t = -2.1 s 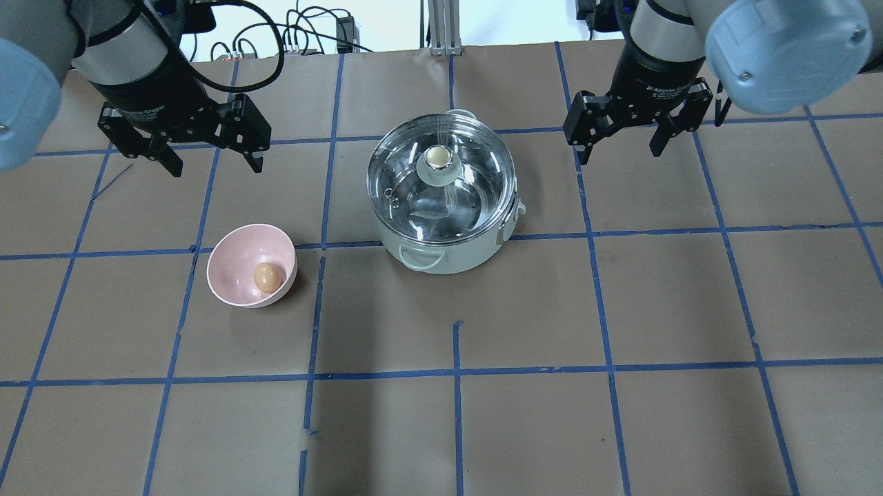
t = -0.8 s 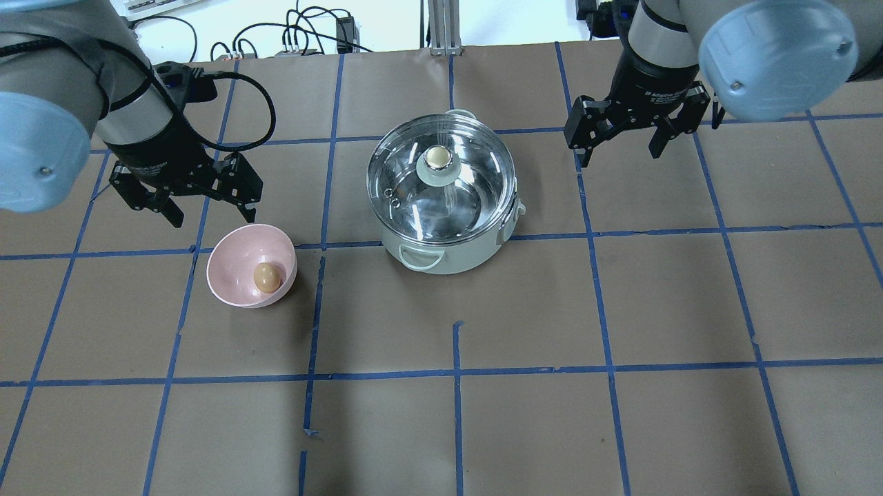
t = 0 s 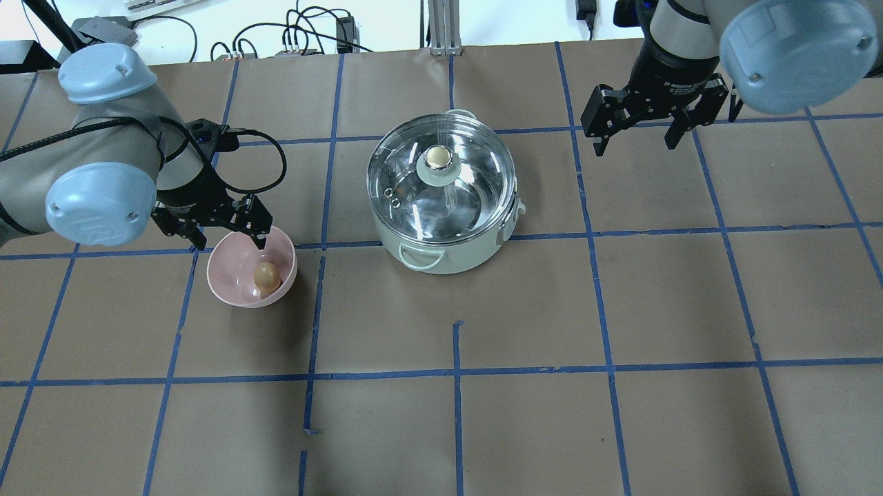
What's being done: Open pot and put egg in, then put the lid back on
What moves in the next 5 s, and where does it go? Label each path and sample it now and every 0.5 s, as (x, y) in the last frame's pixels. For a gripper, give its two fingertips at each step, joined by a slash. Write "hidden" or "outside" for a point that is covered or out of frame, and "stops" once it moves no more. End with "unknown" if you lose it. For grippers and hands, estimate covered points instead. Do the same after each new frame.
robot's left gripper: (210, 246)/(264, 244) (207, 253)/(259, 249) (219, 251)/(269, 243) (230, 259)/(277, 247) (234, 270)/(280, 255) (238, 271)/(283, 257) (240, 273)/(284, 257) (240, 274)/(284, 257) stops
robot's right gripper: (600, 150)/(666, 145) (602, 137)/(668, 131) stops

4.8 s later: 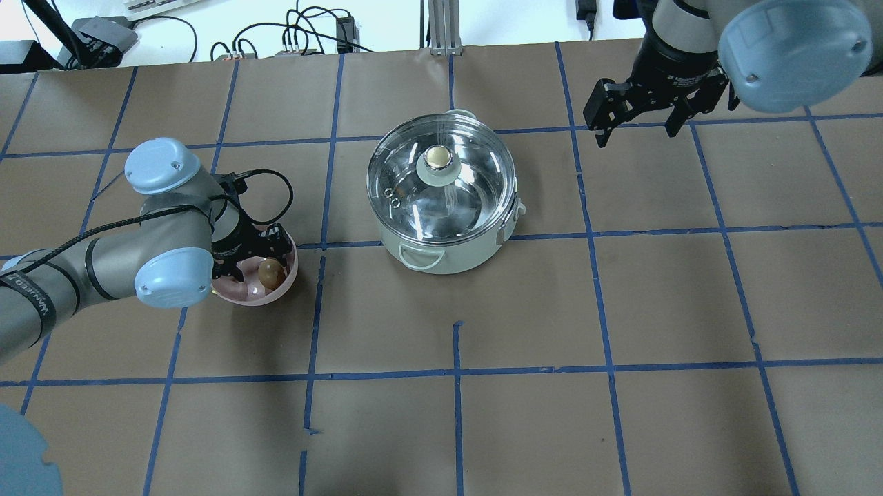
brown egg: (272, 273) (271, 274) (263, 278) (263, 277) (263, 277) (262, 275) (259, 271) (253, 263) (248, 247) (258, 225) (267, 207)
robot's left gripper: (247, 275)/(286, 261) (248, 275)/(285, 261) (254, 274)/(280, 264) (257, 272)/(278, 265) (258, 271)/(278, 263) (257, 269)/(277, 261) (254, 266)/(275, 258) (246, 261)/(268, 252) (238, 241)/(260, 232) (242, 216)/(265, 206) (259, 202)/(282, 192)

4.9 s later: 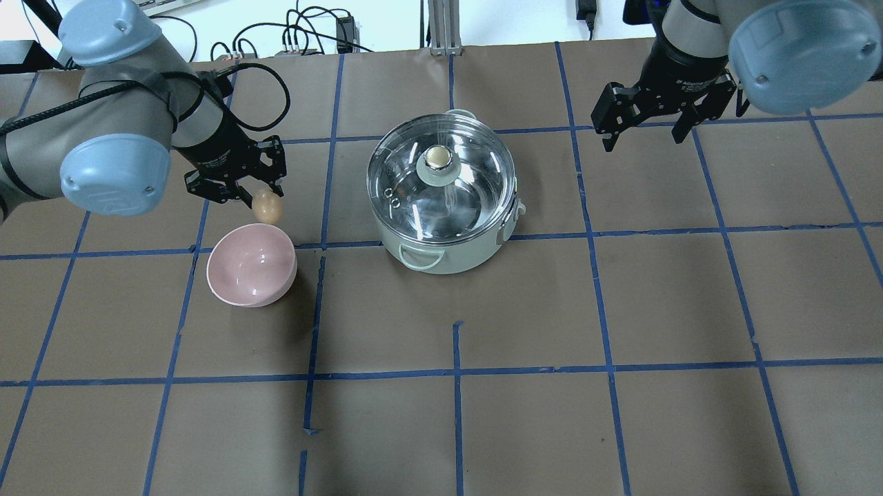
brown egg: (266, 207) (272, 207) (277, 207) (276, 207) (276, 207) (276, 207) (275, 205) (282, 199) (296, 190) (355, 175) (395, 173)
glass pot lid: (441, 178) (441, 178) (441, 178) (441, 178) (441, 178) (441, 178) (441, 177) (481, 164) (557, 140) (612, 149) (638, 156)
robot's left gripper: (257, 203)/(280, 193) (266, 202)/(289, 191) (268, 203)/(290, 192) (267, 203)/(289, 192) (266, 203)/(289, 191) (266, 202)/(289, 191) (266, 202)/(288, 190) (265, 200)/(288, 188) (277, 190)/(301, 180) (346, 164)/(370, 157) (385, 164)/(409, 159)
robot's right gripper: (609, 146)/(673, 139) (608, 143)/(672, 136) (552, 123)/(616, 118) (450, 114)/(511, 112) (424, 142)/(477, 140) (413, 157)/(462, 155) (415, 164)/(452, 162) (440, 147)/(471, 147) (529, 113)/(564, 115) (605, 122)/(643, 124) (624, 131)/(662, 131)

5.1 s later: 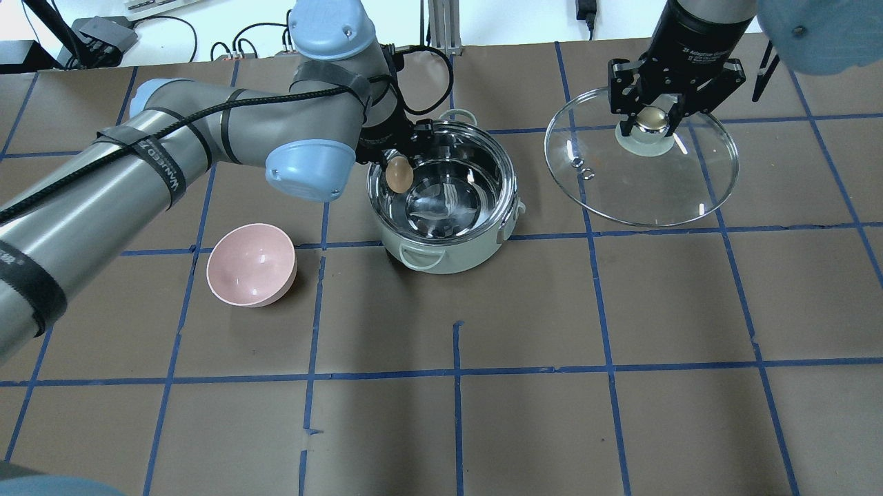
brown egg: (399, 174) (406, 180) (408, 191) stops
glass pot lid: (640, 157) (645, 158) (646, 158) (646, 158) (641, 157) (571, 151) (501, 146) (465, 148) (456, 158) (448, 167) (442, 173)
robot's left gripper: (388, 164)/(411, 160) (396, 170)/(419, 167) (372, 150)/(414, 145) (290, 161)/(357, 153) (177, 180)/(257, 175) (163, 173)/(236, 163) (188, 173)/(259, 165) (185, 170)/(257, 163) (160, 165)/(233, 155) (160, 171)/(232, 160) (164, 173)/(235, 162)
robot's right gripper: (626, 131)/(663, 131) (630, 132)/(668, 132) (632, 132)/(669, 131) (631, 133)/(669, 131) (624, 130)/(662, 129) (554, 123)/(591, 124) (487, 109)/(523, 110) (432, 131)/(466, 133) (426, 141)/(458, 143) (430, 151)/(460, 155) (426, 152)/(457, 155)

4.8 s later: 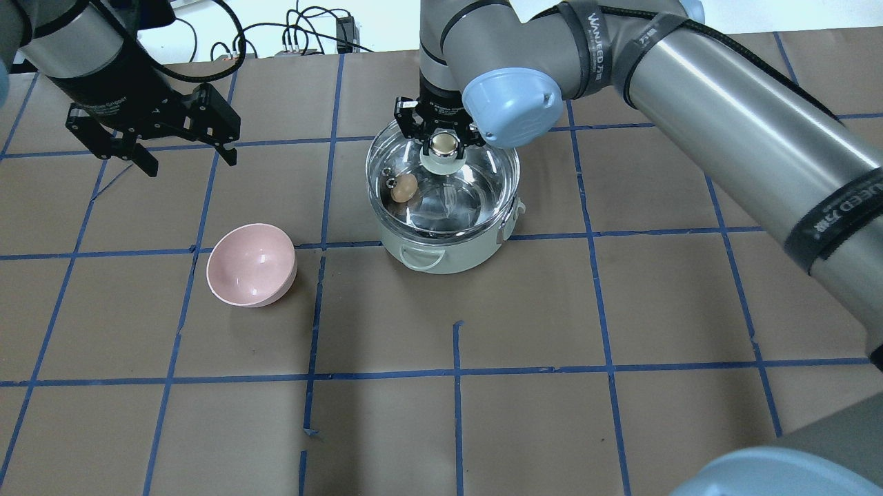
robot's right gripper: (429, 150)/(459, 154) (424, 153)/(454, 157) (424, 156)/(454, 159) (428, 157)/(458, 158) (427, 156)/(458, 158) (424, 157)/(464, 160) (425, 132)/(479, 135) (469, 90)/(531, 93) (552, 78)/(620, 79) (563, 101)/(633, 101) (578, 136)/(648, 135)

